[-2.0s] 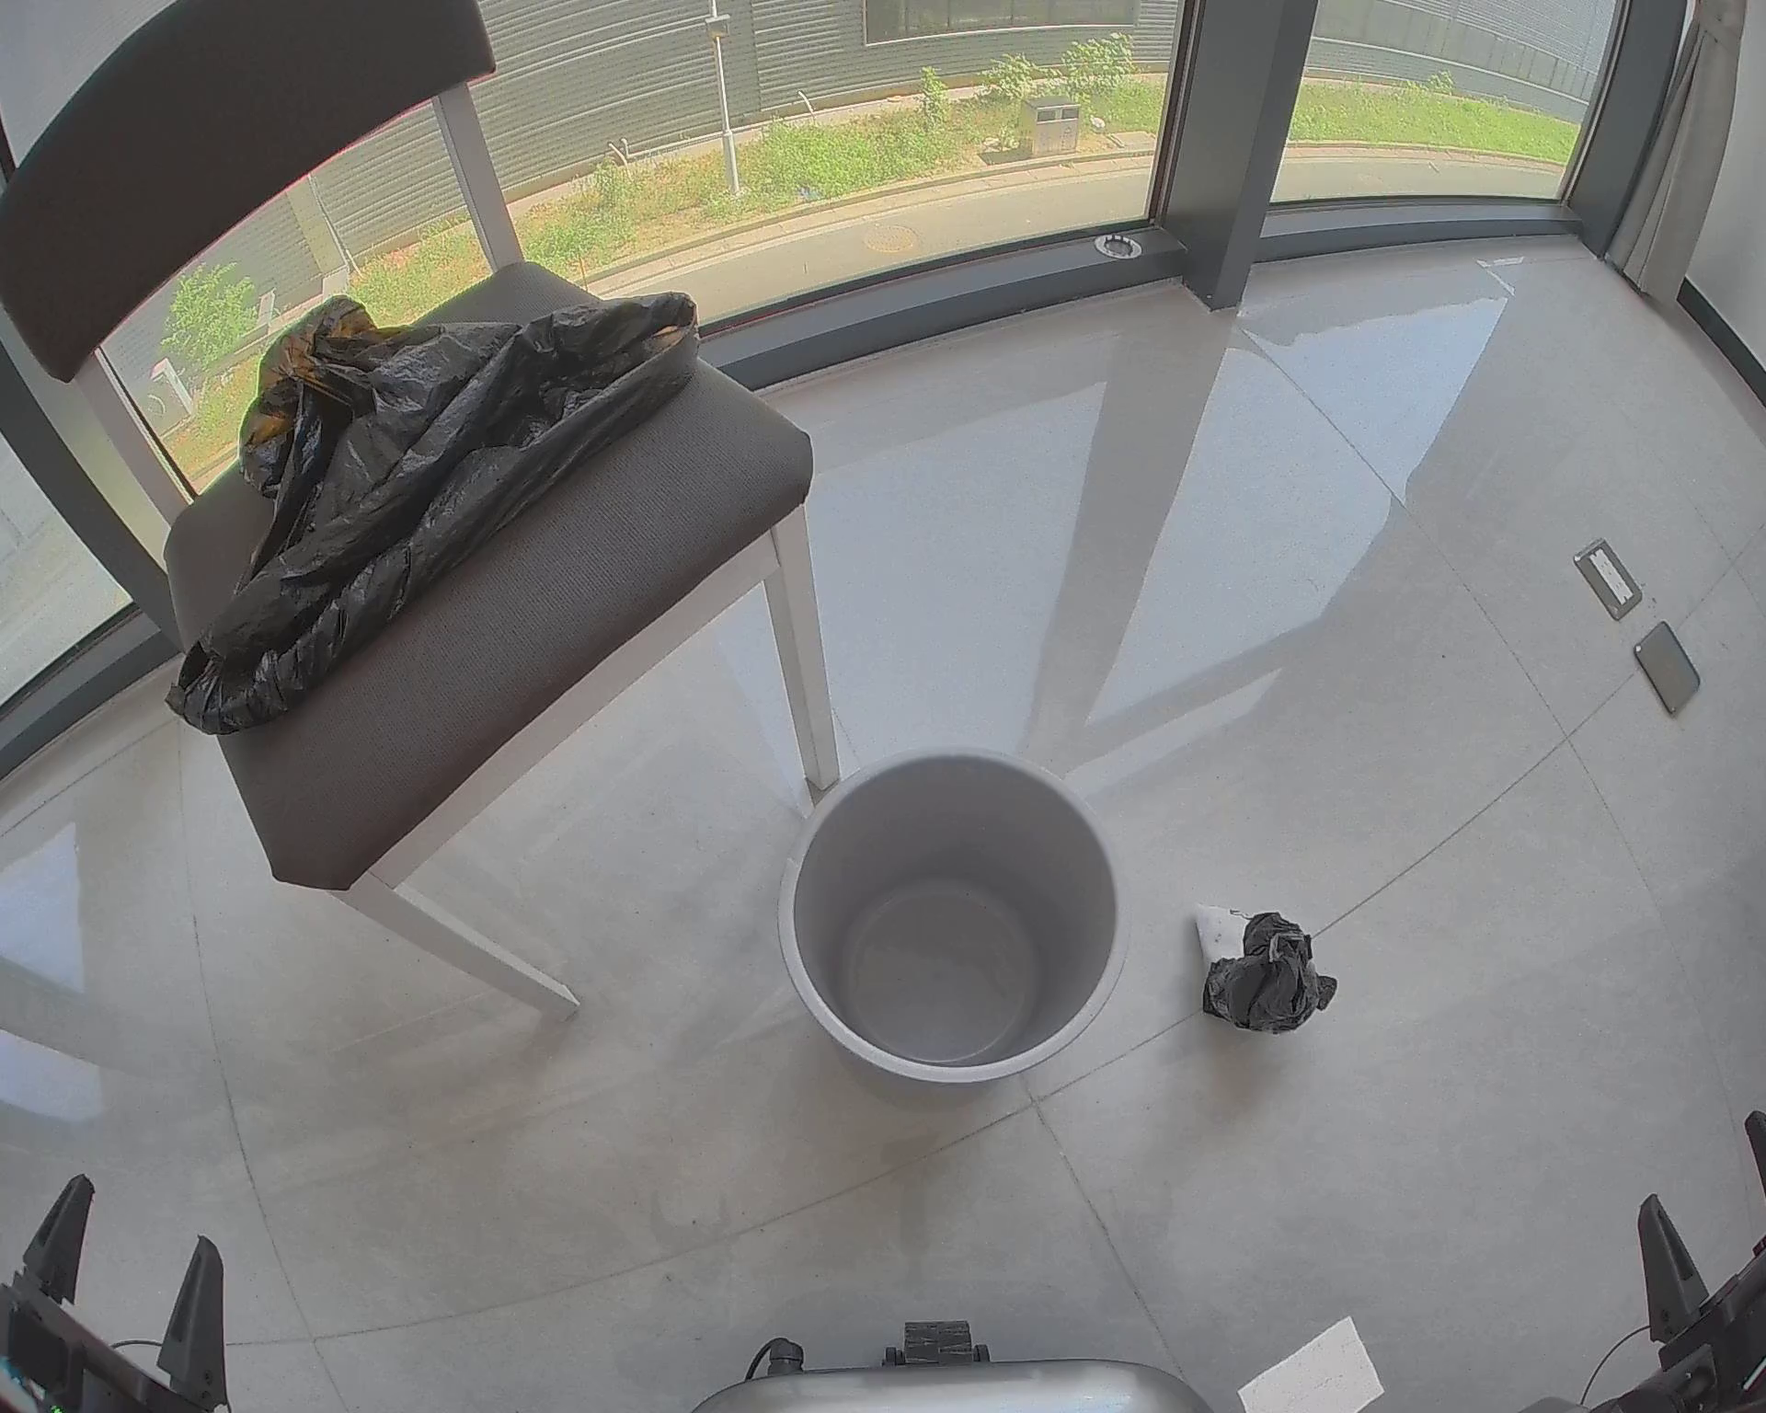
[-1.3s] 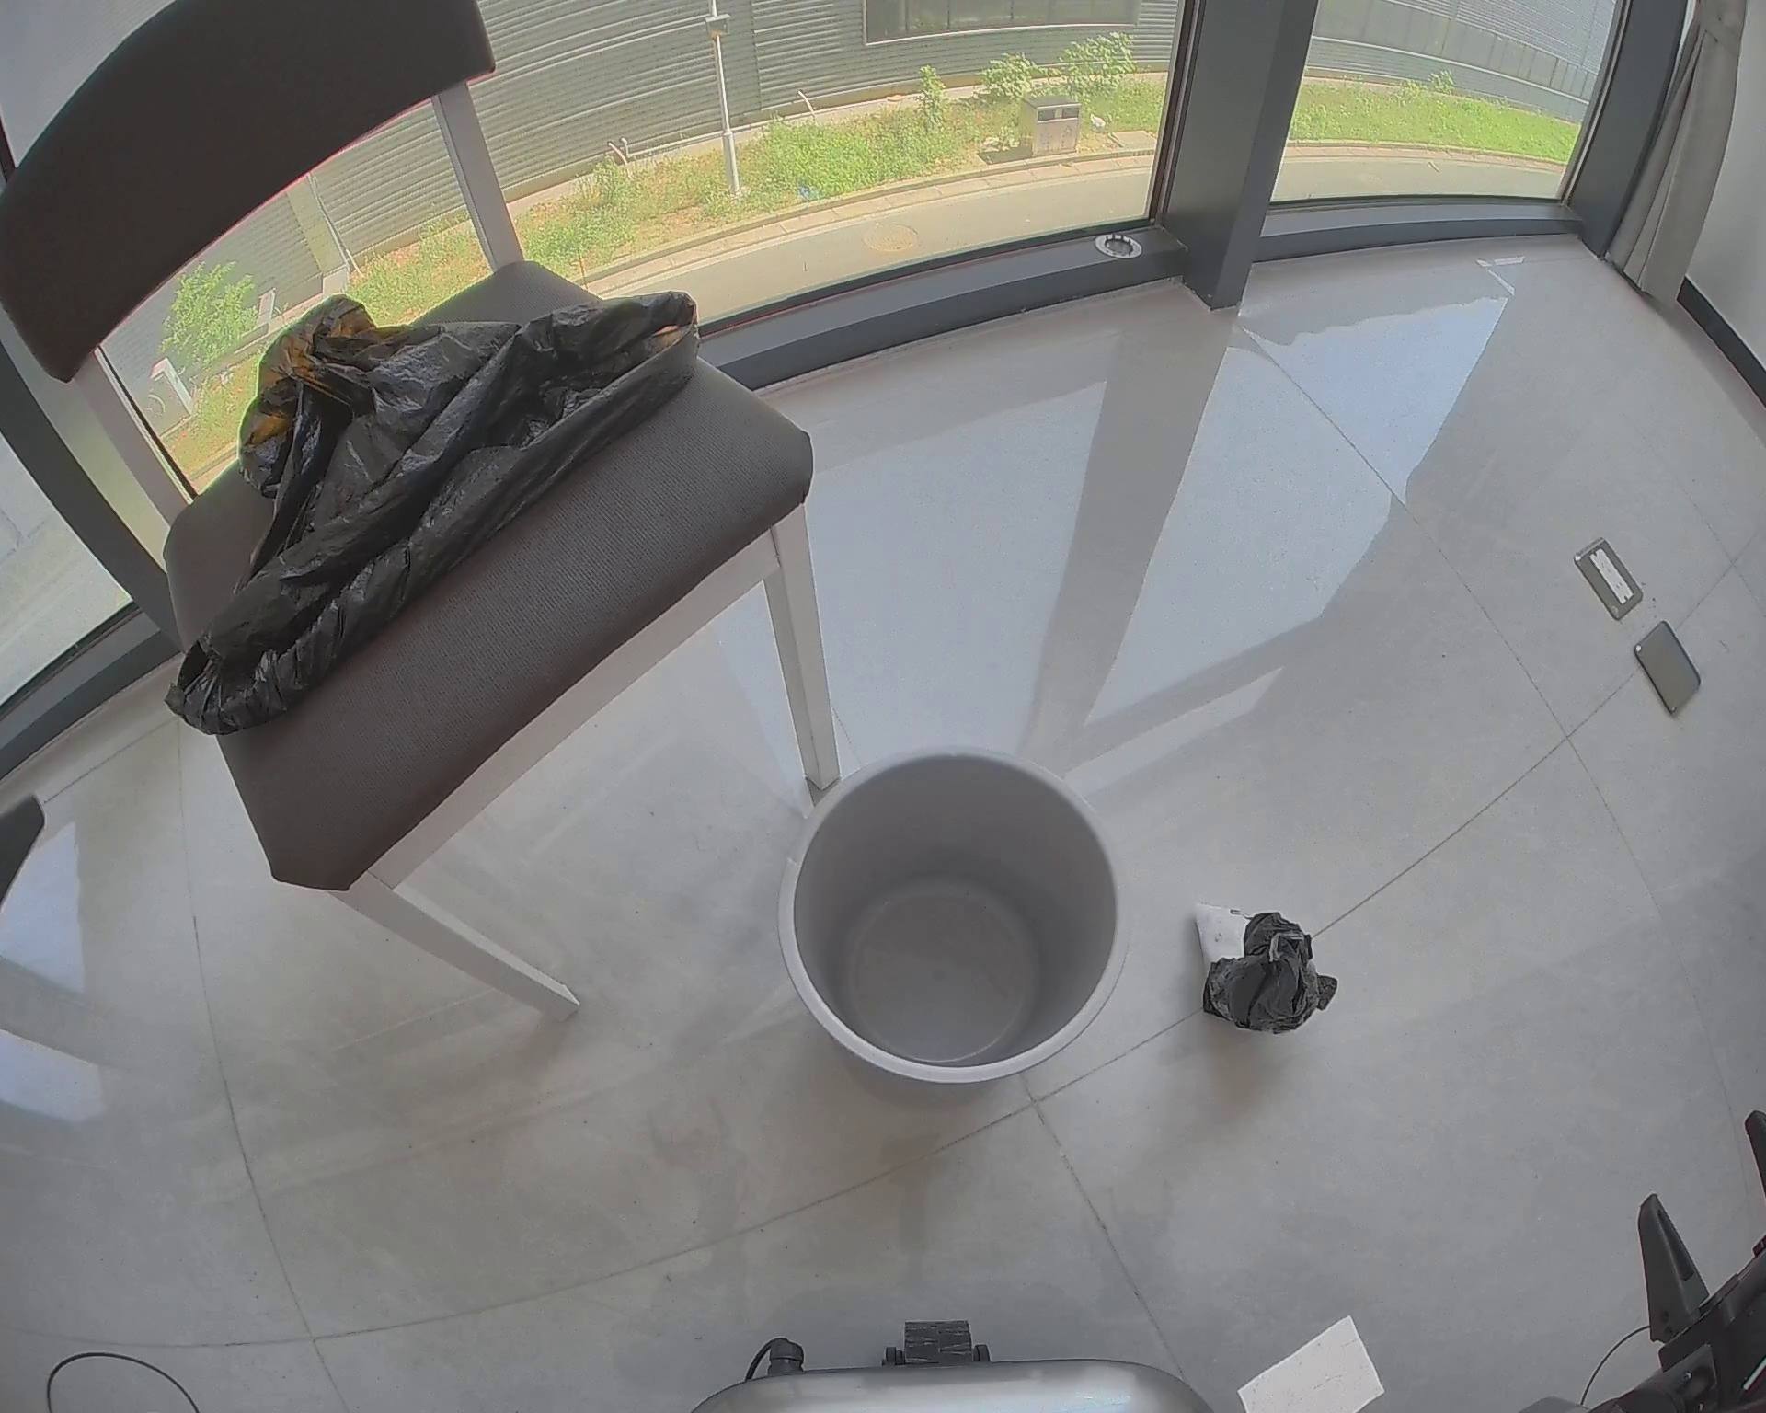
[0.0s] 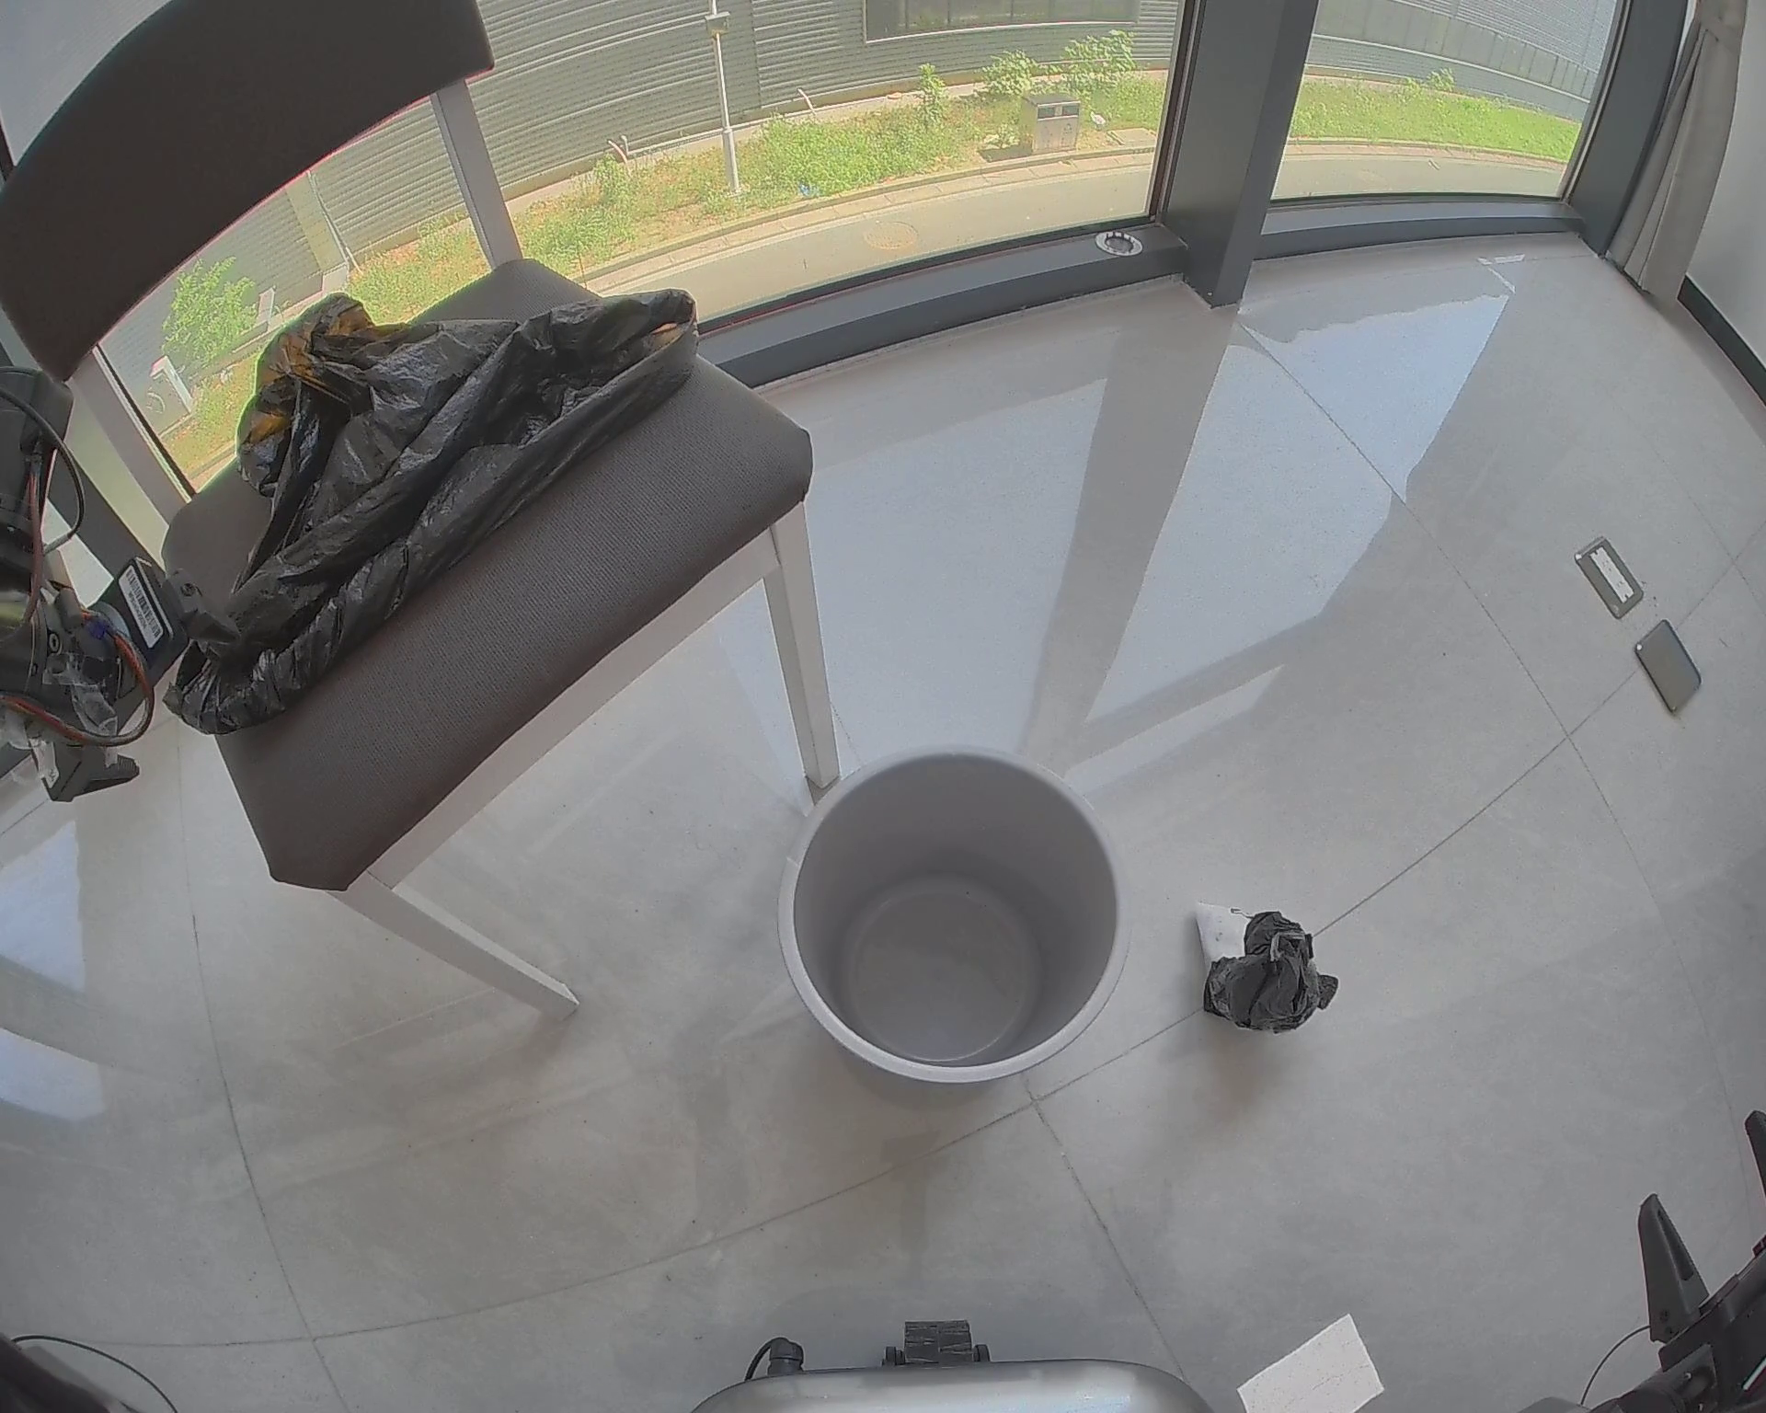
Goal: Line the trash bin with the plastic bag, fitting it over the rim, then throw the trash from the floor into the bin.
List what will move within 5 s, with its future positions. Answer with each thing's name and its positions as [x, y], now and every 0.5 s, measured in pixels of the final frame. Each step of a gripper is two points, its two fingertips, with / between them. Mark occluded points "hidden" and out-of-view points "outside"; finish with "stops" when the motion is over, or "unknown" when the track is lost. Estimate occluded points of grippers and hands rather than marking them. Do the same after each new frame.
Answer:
black plastic bag: [408, 475] [408, 475] [408, 475] [406, 479] [440, 452] [536, 422] [706, 487] [791, 576] [837, 522] [894, 381] [958, 385]
robot's left gripper: [127, 772]/[228, 654] [137, 787]/[235, 675] [143, 772]/[235, 660] [187, 734]/[213, 702] [235, 690]/[239, 685] [365, 580]/[371, 577] [579, 487]/[589, 485] [645, 421]/[656, 419] [708, 249]/[721, 245] [798, 69]/[811, 65] outside
robot's right gripper: [1654, 1189]/[1750, 1117] [1654, 1189]/[1749, 1117] [1654, 1189]/[1749, 1117] [1654, 1189]/[1749, 1117] [1654, 1189]/[1749, 1117] [1654, 1189]/[1749, 1117] [1645, 1200]/[1747, 1114] [1649, 1195]/[1746, 1115] [1688, 1138]/[1759, 1050] [1549, 1066]/[1636, 960] [1318, 938]/[1415, 840]

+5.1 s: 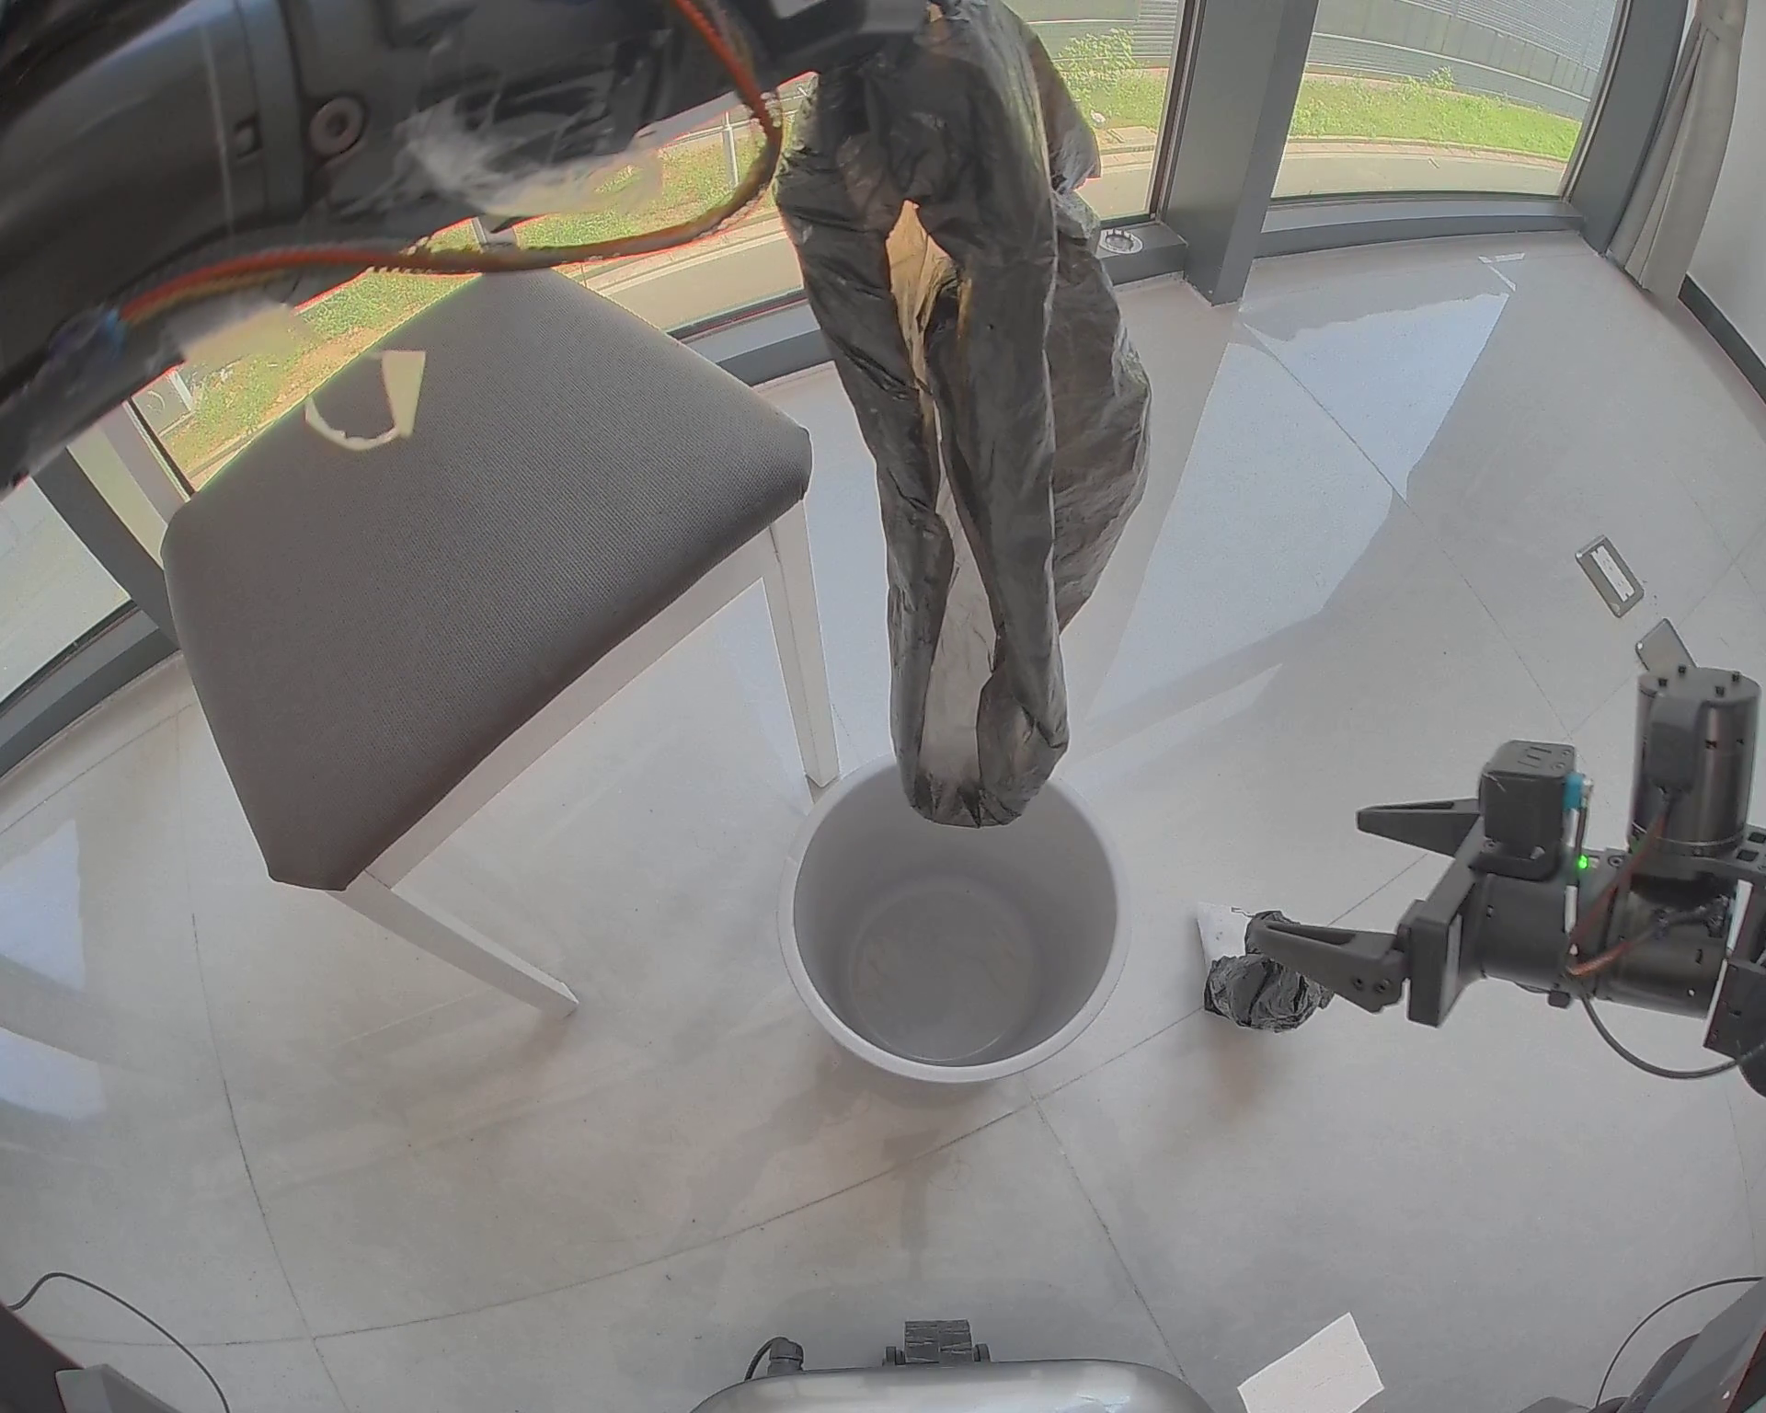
black plastic bag: [971, 386] [952, 408] [960, 397] [988, 400] [1006, 572] [1025, 744] [1043, 916] [1020, 1012] [1064, 999] [1061, 968] [985, 908]
robot's left gripper: [893, 6]/[906, 1] [889, 10]/[903, 5] [890, 14]/[903, 9] [914, 3]/outside outside [934, 81]/[948, 77] [811, 730]/[823, 733] [752, 966]/[762, 969] [867, 852]/[877, 853] [823, 874]/[832, 873] [701, 813]/[707, 812]
robot's right gripper: [1277, 916]/[1377, 818] [1100, 799]/[1215, 714] [983, 837]/[1105, 741] [967, 767]/[1091, 683] [1012, 704]/[1018, 700] [1044, 765]/[1050, 760] [1188, 1107]/[1193, 1101] [1175, 1167]/[1180, 1161] [1237, 1122]/[1241, 1117] [1262, 1091]/[1267, 1086] [1155, 948]/[1161, 944]

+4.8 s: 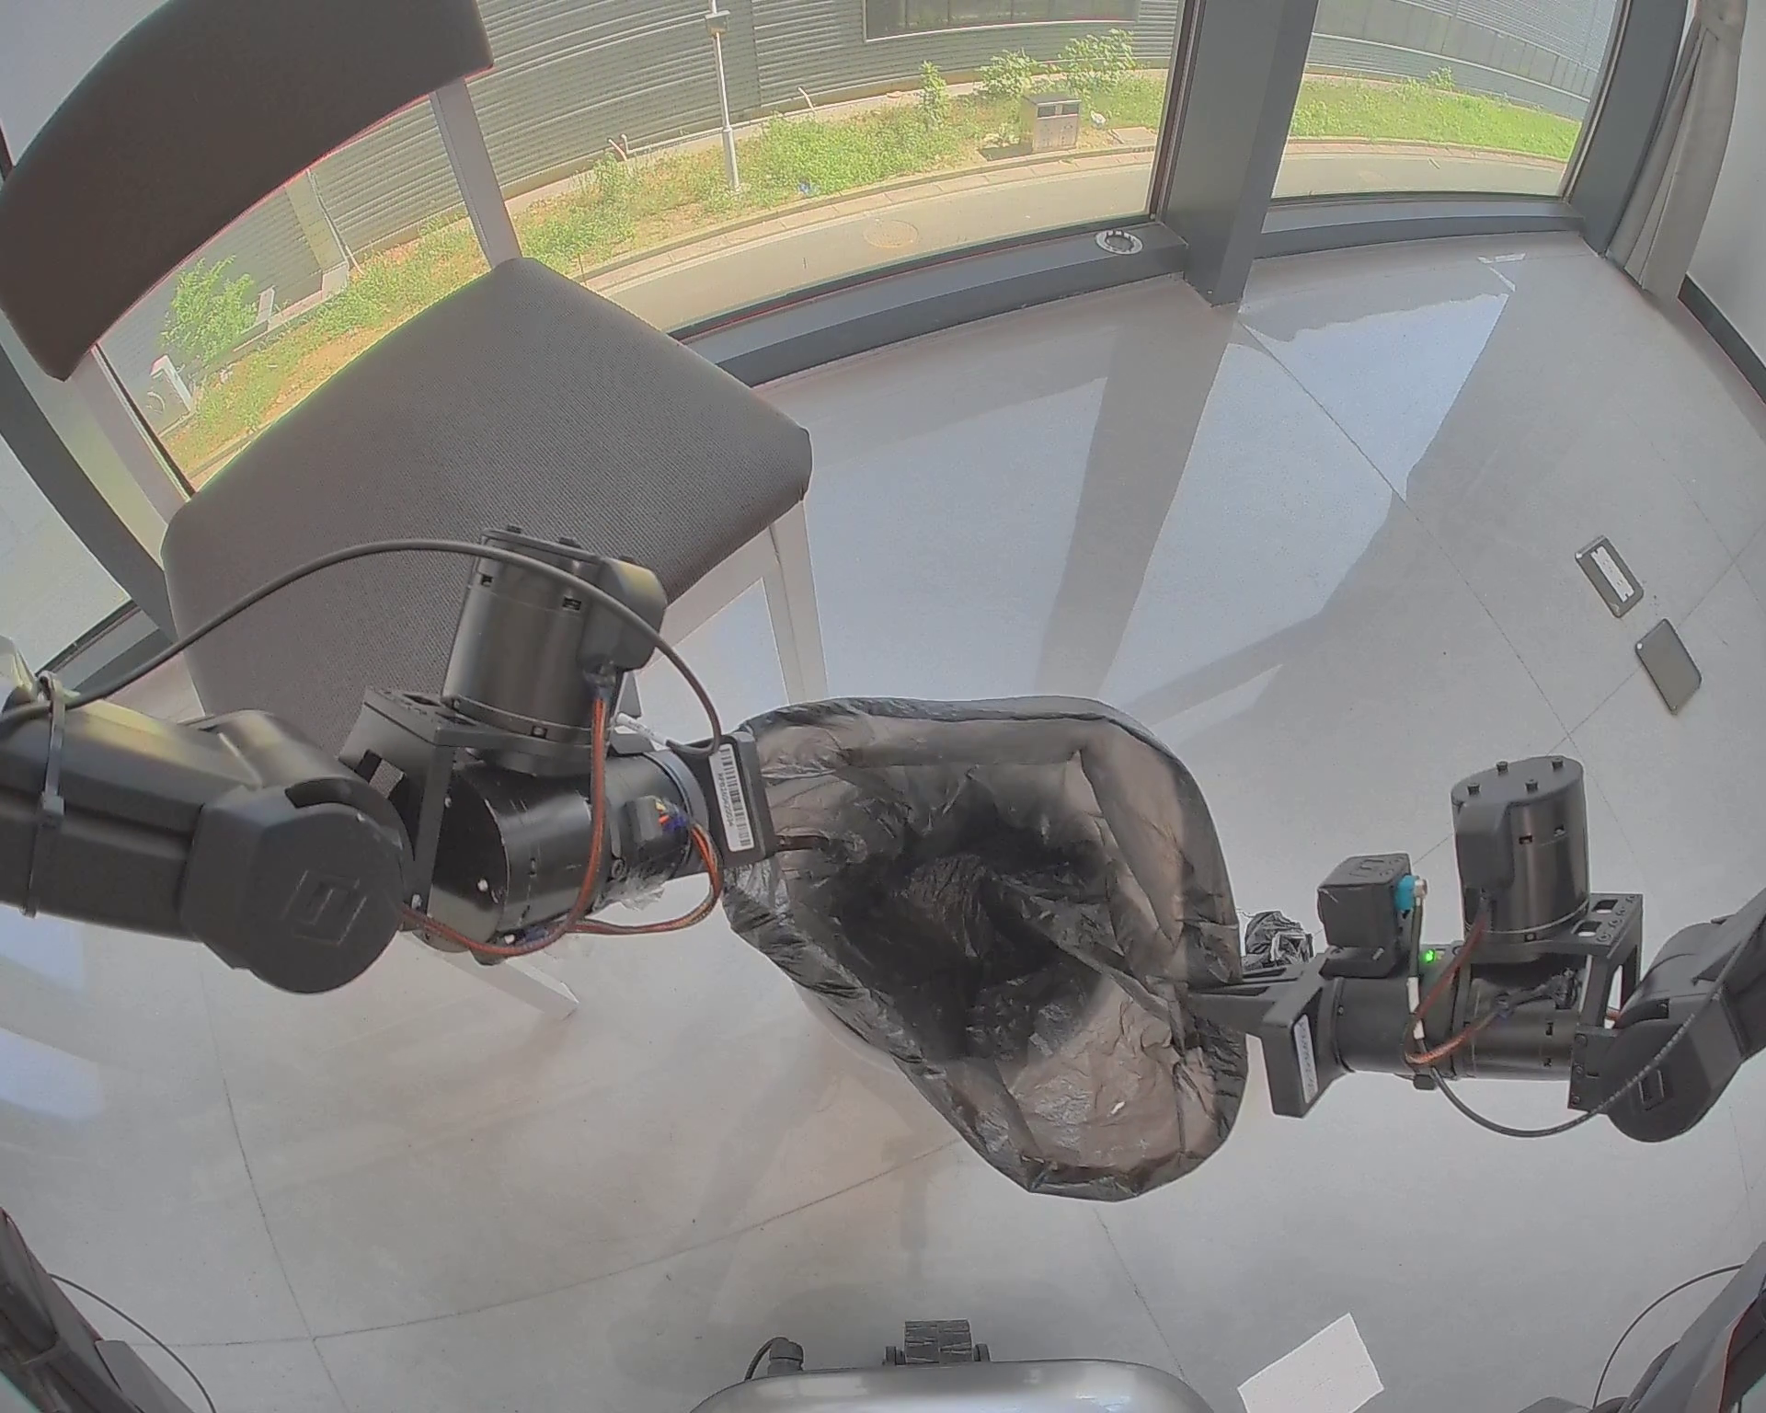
black plastic bag: [1004, 922] [970, 886] [987, 857] [990, 865] [971, 883] [960, 889] [955, 891] [977, 891] [963, 896] [950, 900] [944, 901]
robot's left gripper: [730, 818]/[737, 817] [717, 813]/[723, 812] [738, 818]/[745, 816] [751, 813]/[758, 812] [767, 824]/[774, 822] [713, 822]/[719, 820] [701, 834]/[707, 833] [807, 841]/[813, 839] [705, 845]/[711, 843] [659, 850]/[773, 805] [595, 849]/[743, 792]
robot's right gripper: [1206, 990]/[1211, 986] [1158, 917]/[1163, 913] [1161, 853]/[1166, 850] [1194, 828]/[1198, 826] [1176, 828]/[1257, 795] [1134, 809]/[1237, 758] [1090, 839]/[1195, 778] [1108, 837]/[1215, 775] [1106, 828]/[1213, 766] [1101, 834]/[1209, 770] [979, 942]/[1087, 851]

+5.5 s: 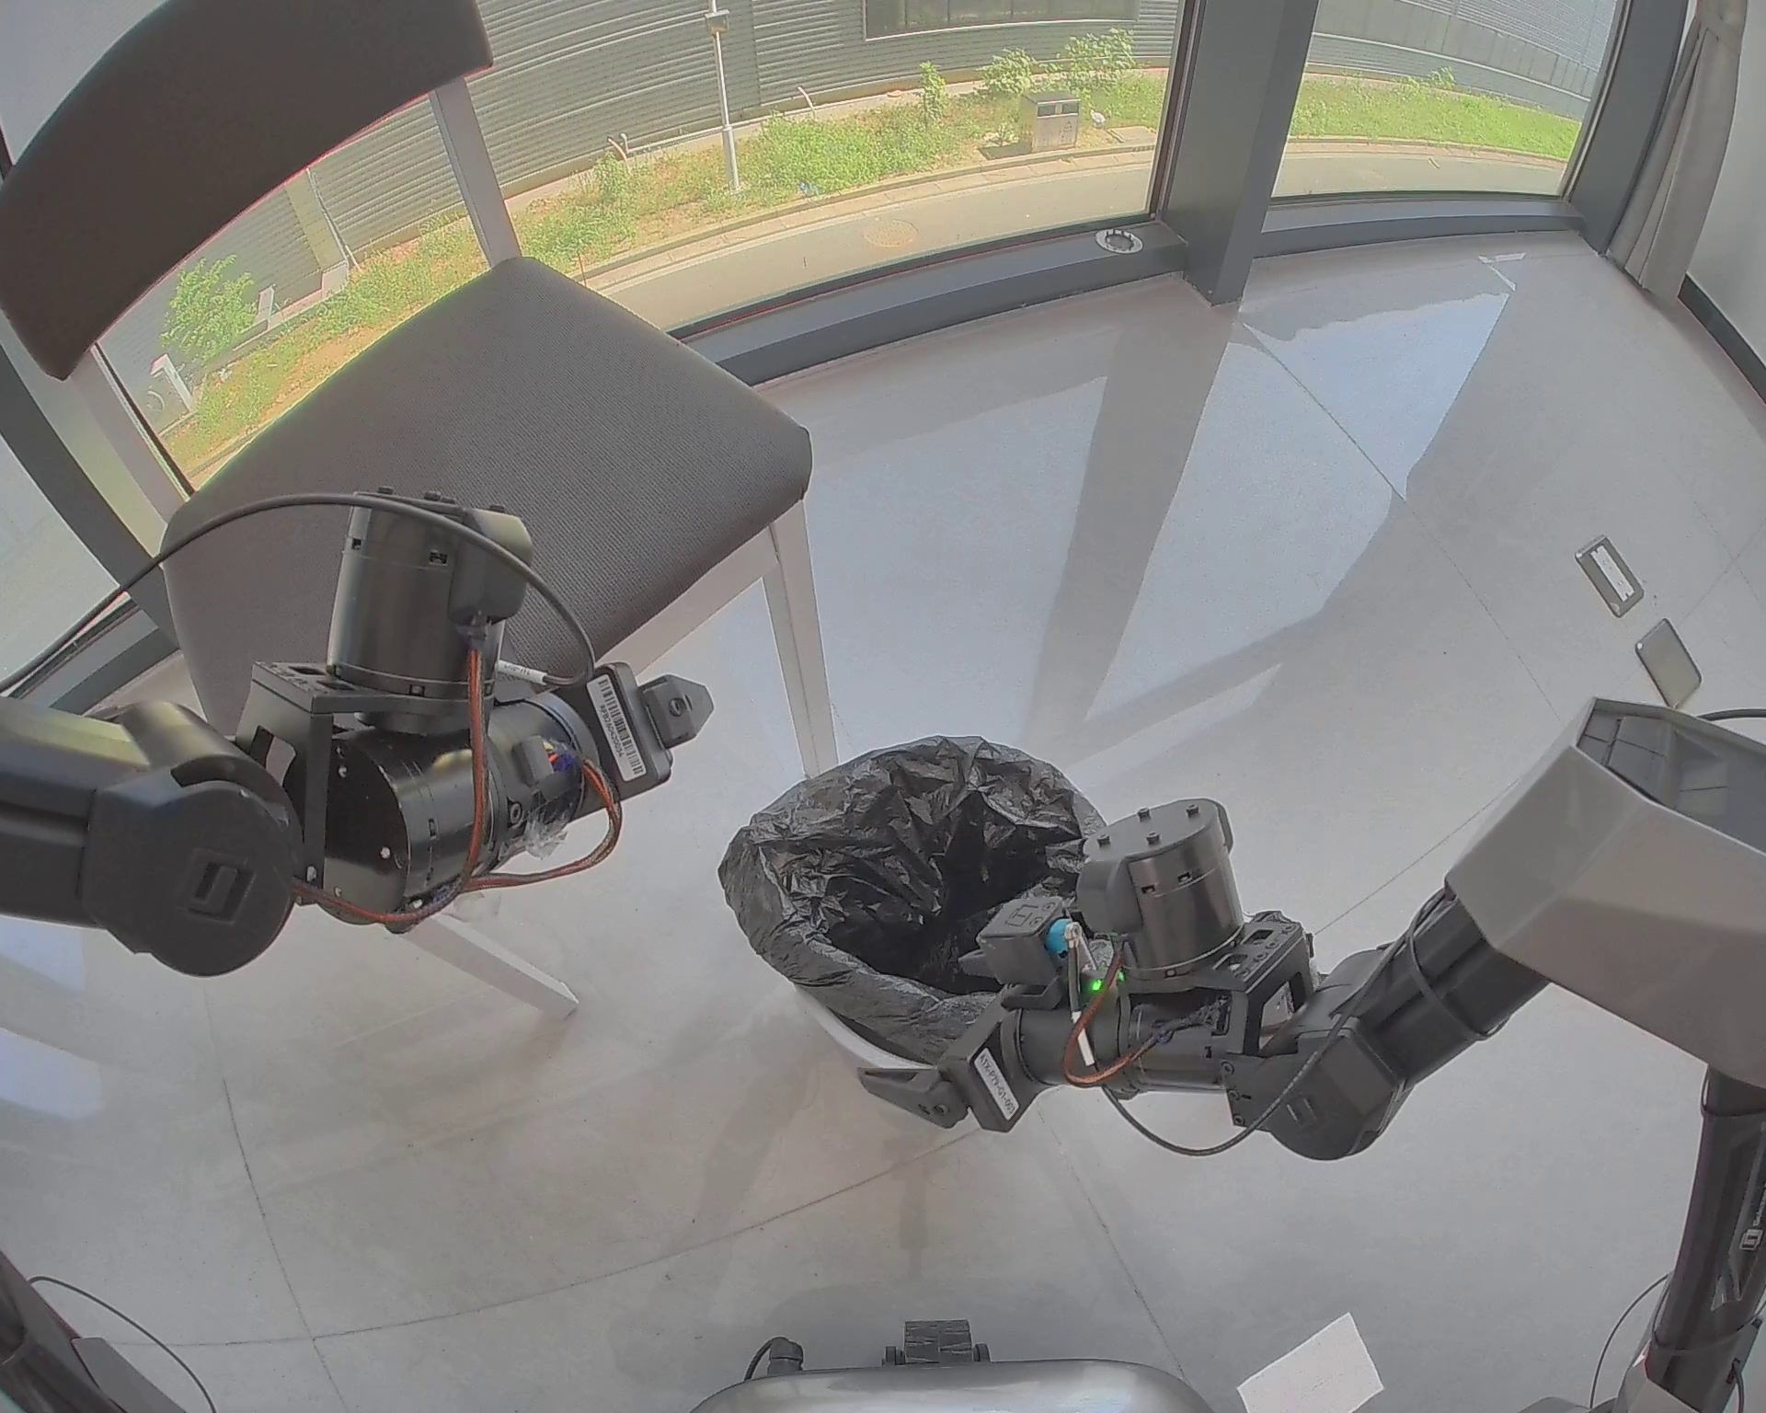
robot's left gripper: [542, 783]/[701, 721] [539, 755]/[698, 688] [543, 742]/[701, 672] [547, 741]/[706, 671] [543, 739]/[702, 667] [543, 747]/[707, 684] [493, 785]/[667, 767] [398, 737]/[567, 761] [151, 820]/[271, 904] outside/[55, 881] outside/[74, 705]
robot's right gripper: [876, 1052]/[976, 953] [855, 1072]/[951, 976] [902, 1027]/[906, 1023] [850, 1072]/[854, 1068] [828, 1122]/[870, 1073] [850, 1056]/[959, 960] [1021, 979]/[1150, 896] [1389, 892]/[1517, 812] [1713, 993]/outside [1713, 1118]/outside [1572, 1087]/[1676, 1030]

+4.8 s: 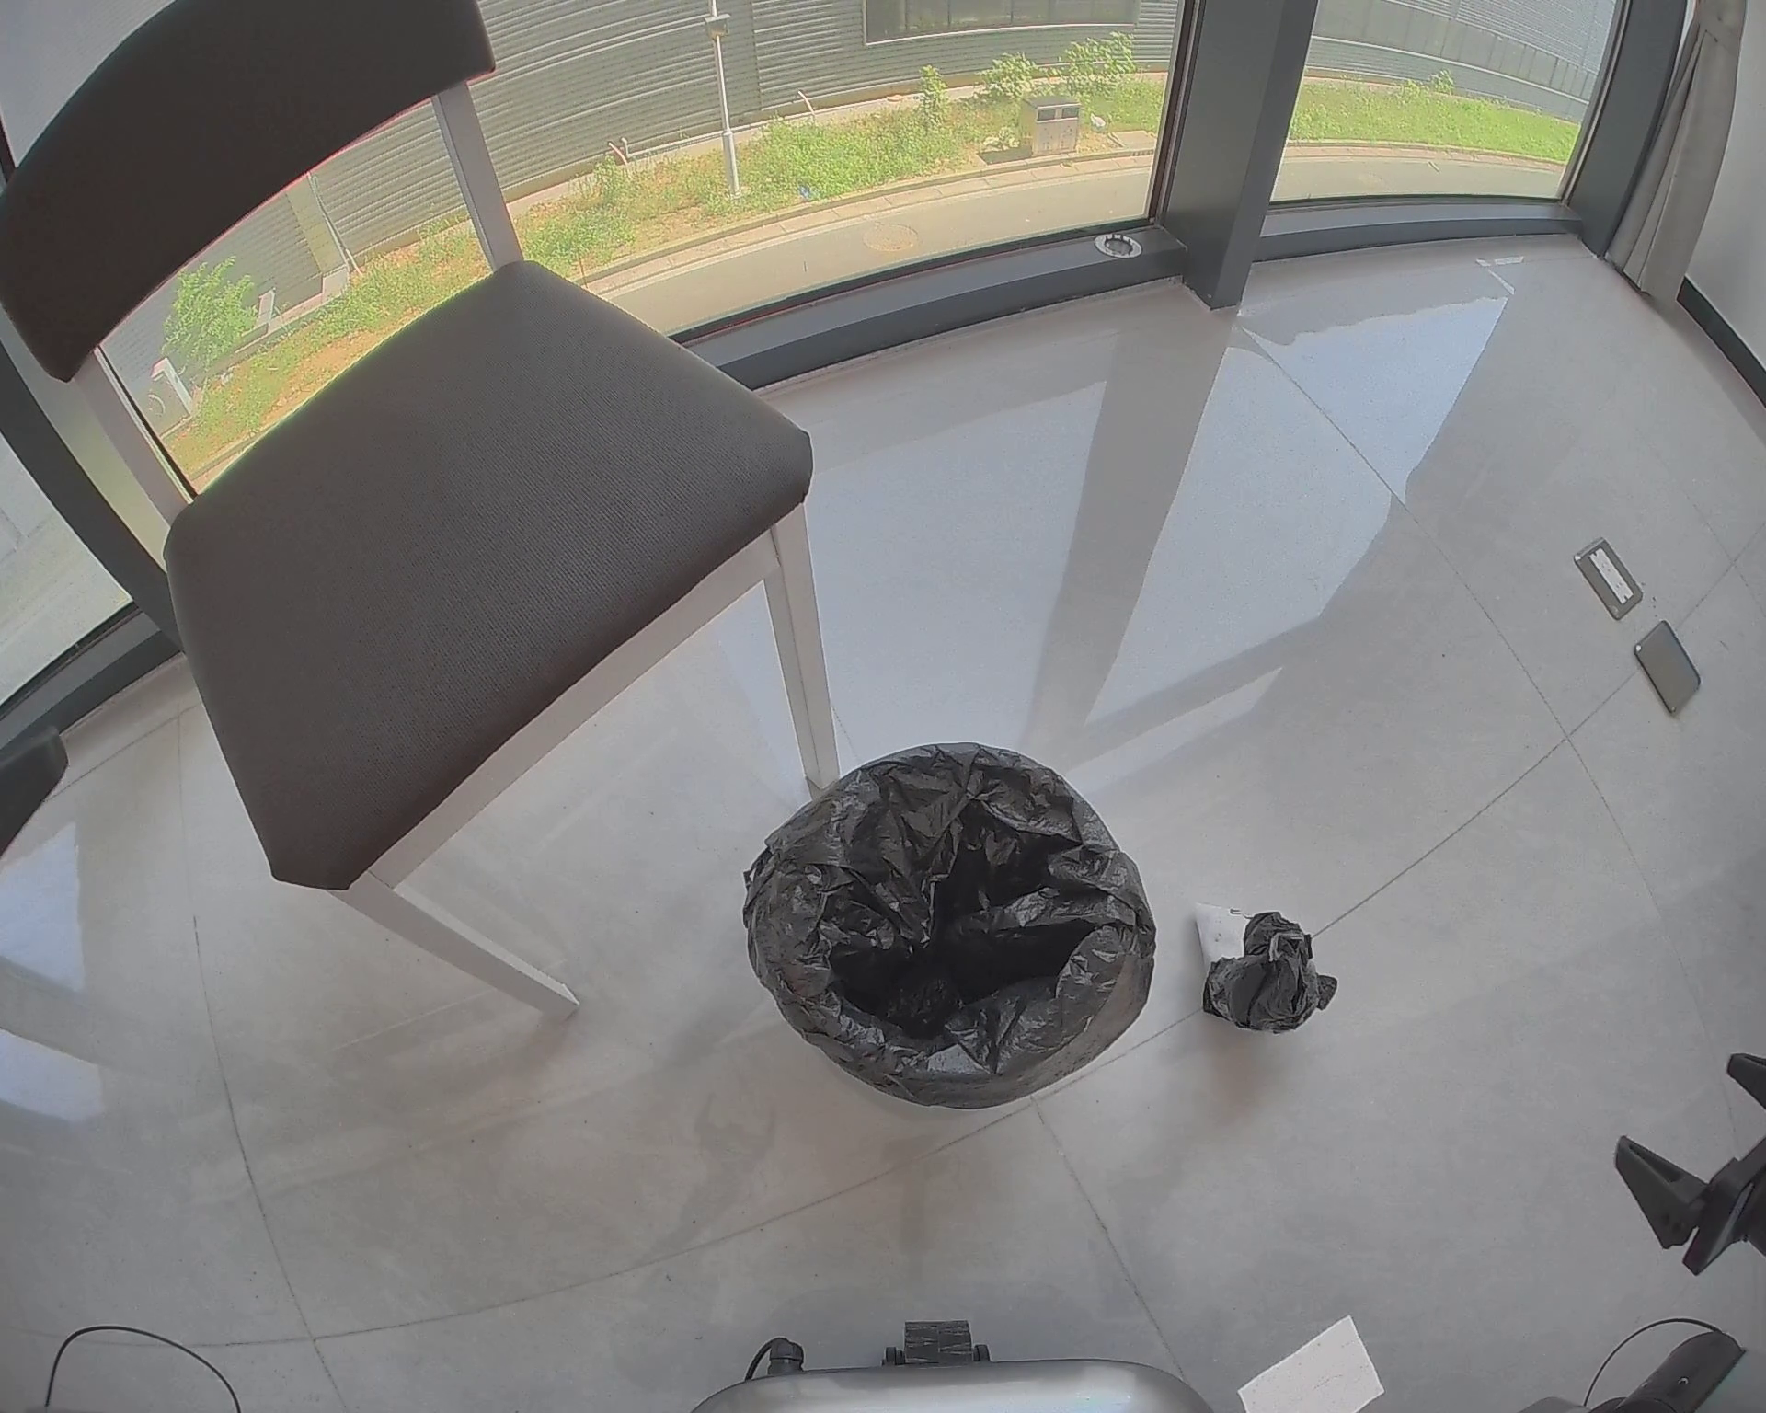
crumpled black and white trash: [1261, 969] [1261, 969] [1261, 969] [1261, 969] [1261, 969] [1266, 965] [1277, 958] [1186, 928] [1089, 897] [997, 875] [946, 916]
robot's left gripper: outside/[52, 795] [10, 631]/[113, 628] [96, 571]/[252, 556] [229, 583]/[420, 580] [272, 580]/[472, 574] [281, 581]/[484, 576] [308, 576]/[517, 572] [371, 584]/[596, 591] [425, 596]/[672, 608] [407, 582]/[661, 581] [330, 532]/[578, 502]
robot's right gripper: [1635, 1131]/[1739, 1061] [1505, 1004]/[1608, 960] [1380, 905]/[1473, 877] [1279, 921]/[1367, 890] [1246, 951]/[1333, 919] [1260, 954]/[1312, 933] [1306, 938]/[1311, 936] [1324, 773]/[1329, 770] [1190, 835]/[1195, 827] [1037, 831]/[1042, 825] [976, 896]/[980, 891]

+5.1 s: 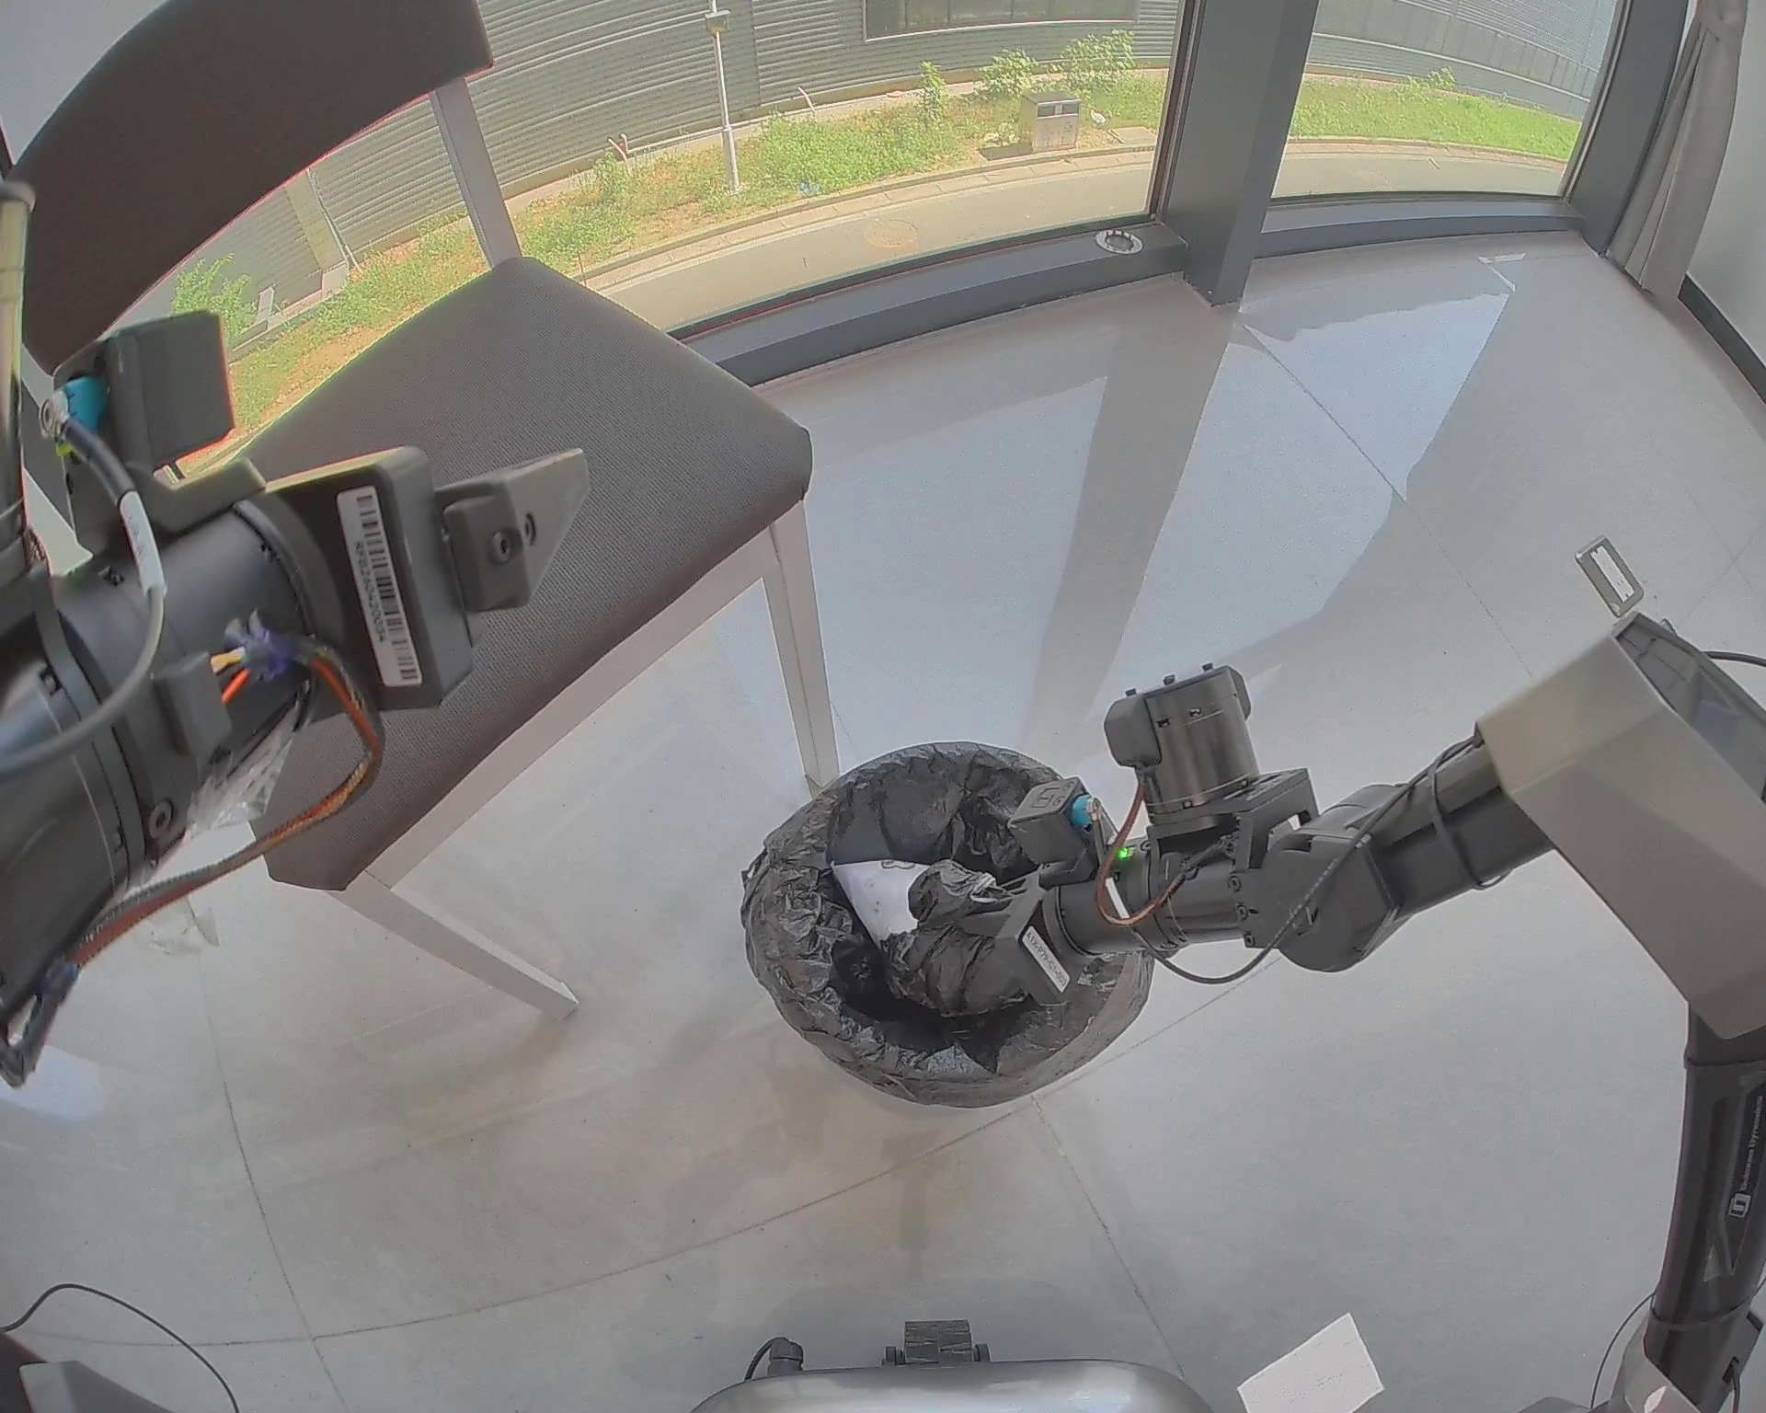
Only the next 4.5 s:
robot's left gripper: [316, 532]/[564, 499] [305, 598]/[548, 587] [305, 621]/[547, 617] [313, 650]/[553, 653] [239, 814]/[447, 881] outside/[124, 870] outside outside stops
robot's right gripper: [976, 904]/[980, 899] [963, 917]/[967, 913] [952, 925]/[989, 879] [931, 847]/[1019, 750] [1182, 706]/[1311, 616] [1679, 682]/outside outside outside [1716, 1136]/outside [1664, 1179]/[1757, 1116]

